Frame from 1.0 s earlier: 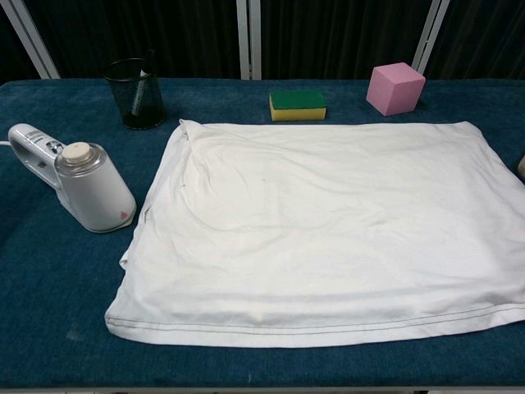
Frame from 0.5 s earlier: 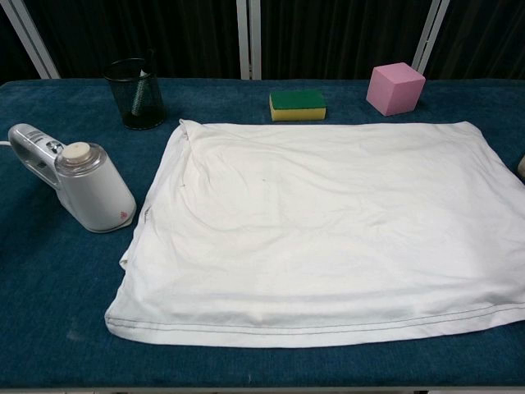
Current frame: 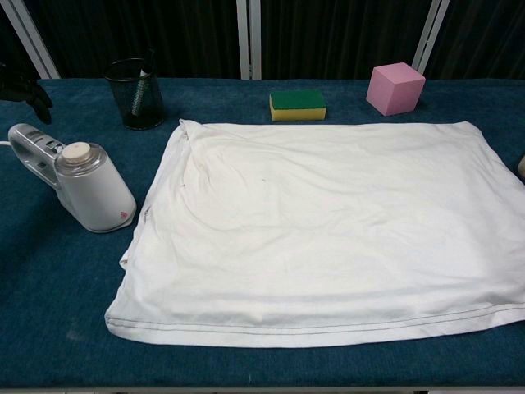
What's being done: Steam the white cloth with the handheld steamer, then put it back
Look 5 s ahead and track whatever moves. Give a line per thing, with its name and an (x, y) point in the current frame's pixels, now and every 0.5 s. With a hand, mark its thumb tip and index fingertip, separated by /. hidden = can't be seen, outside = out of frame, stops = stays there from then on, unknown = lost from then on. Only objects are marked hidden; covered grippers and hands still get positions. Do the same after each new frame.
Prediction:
white handheld steamer: (80, 181) (80, 181) (80, 181) (79, 183) (77, 186) (76, 194) (76, 195) (74, 154) (122, 125) (195, 143) (217, 160)
left robot hand: (0, 167)/(48, 123) (20, 183)/(66, 138) (32, 193)/(74, 145) (40, 198)/(75, 149) (45, 206)/(74, 155) (49, 214)/(68, 166) (54, 211)/(62, 170) (51, 182)/(47, 136) (100, 162)/(86, 109) (171, 175)/(166, 125) (194, 187)/(197, 141)

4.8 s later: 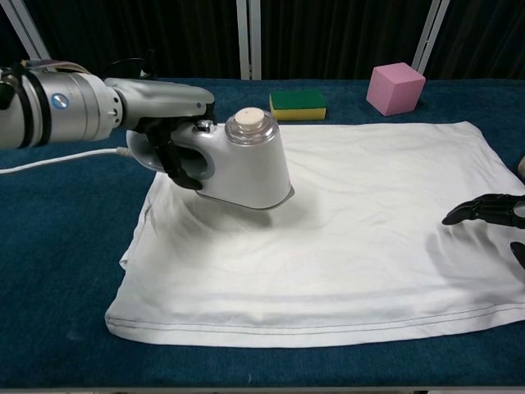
white handheld steamer: (226, 160) (204, 160) (182, 152) (185, 163) (177, 194) (128, 183) (182, 190) (198, 242) (130, 215) (97, 184) (72, 158)
left robot hand: (202, 187)/(205, 140) (183, 186)/(186, 143) (165, 179)/(167, 135) (165, 188)/(171, 142) (154, 217)/(165, 171) (109, 211)/(112, 165) (155, 217)/(165, 166) (167, 263)/(182, 214) (107, 242)/(112, 195) (76, 212)/(74, 166) (50, 186)/(49, 139)
right robot hand: (511, 244)/(442, 222) (505, 250)/(439, 229) (500, 252)/(435, 232) (497, 251)/(434, 230) (495, 250)/(432, 229) (494, 248)/(431, 227) (498, 250)/(435, 229) (496, 248)/(434, 227) (494, 247)/(431, 227) (509, 228)/(447, 201) (520, 216)/(461, 178)

